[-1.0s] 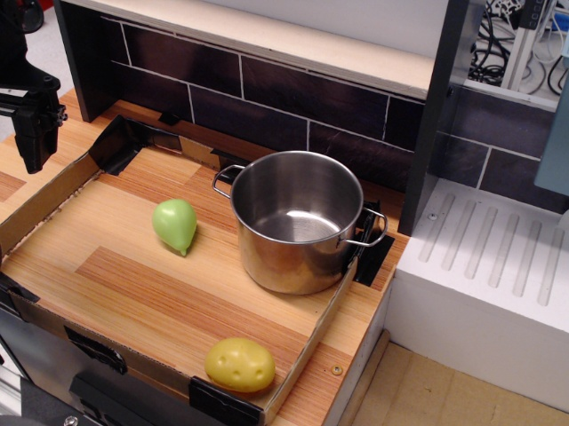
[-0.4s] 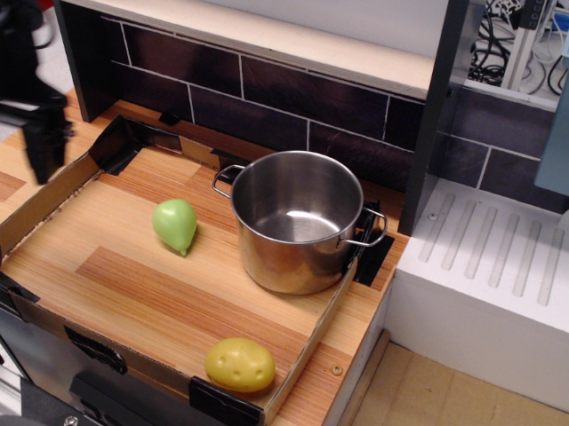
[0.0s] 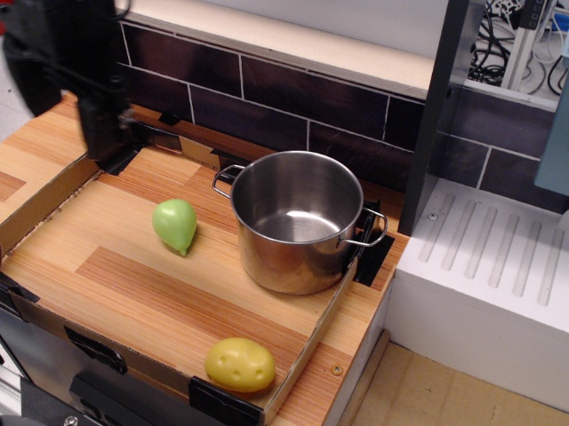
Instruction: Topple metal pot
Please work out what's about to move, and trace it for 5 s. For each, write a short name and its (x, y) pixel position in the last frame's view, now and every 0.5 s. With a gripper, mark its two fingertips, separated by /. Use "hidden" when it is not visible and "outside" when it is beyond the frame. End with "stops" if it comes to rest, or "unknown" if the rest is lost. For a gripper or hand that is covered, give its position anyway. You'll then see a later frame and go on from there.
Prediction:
metal pot: (297, 222) (297, 222) (297, 222) (297, 222) (297, 222) (293, 219) (293, 220) (290, 227) (297, 221) (292, 216) (246, 233)
black robot gripper: (100, 160)/(38, 114) (224, 175)/(177, 127) (322, 206)/(283, 154) (336, 242)/(296, 190) (333, 251)/(307, 212) (325, 246)/(316, 230) (321, 241)/(312, 226) (318, 196)/(309, 184) (320, 175)/(311, 164) (315, 168)/(306, 158) (286, 162)/(278, 154)

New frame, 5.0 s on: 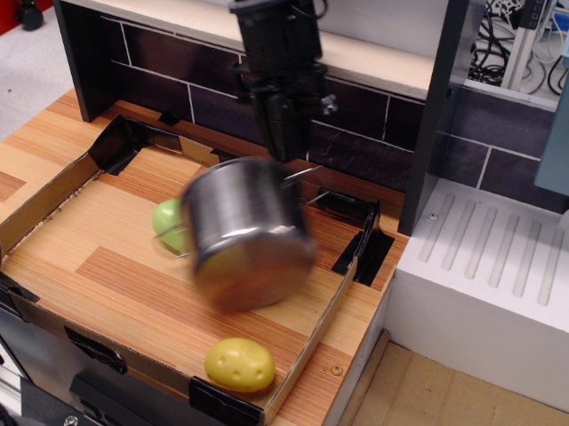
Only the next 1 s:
metal pot: (246, 233) (217, 244) (239, 241)
black robot gripper: (286, 162)/(278, 154) (282, 144)/(258, 122) (300, 105)/(251, 59)

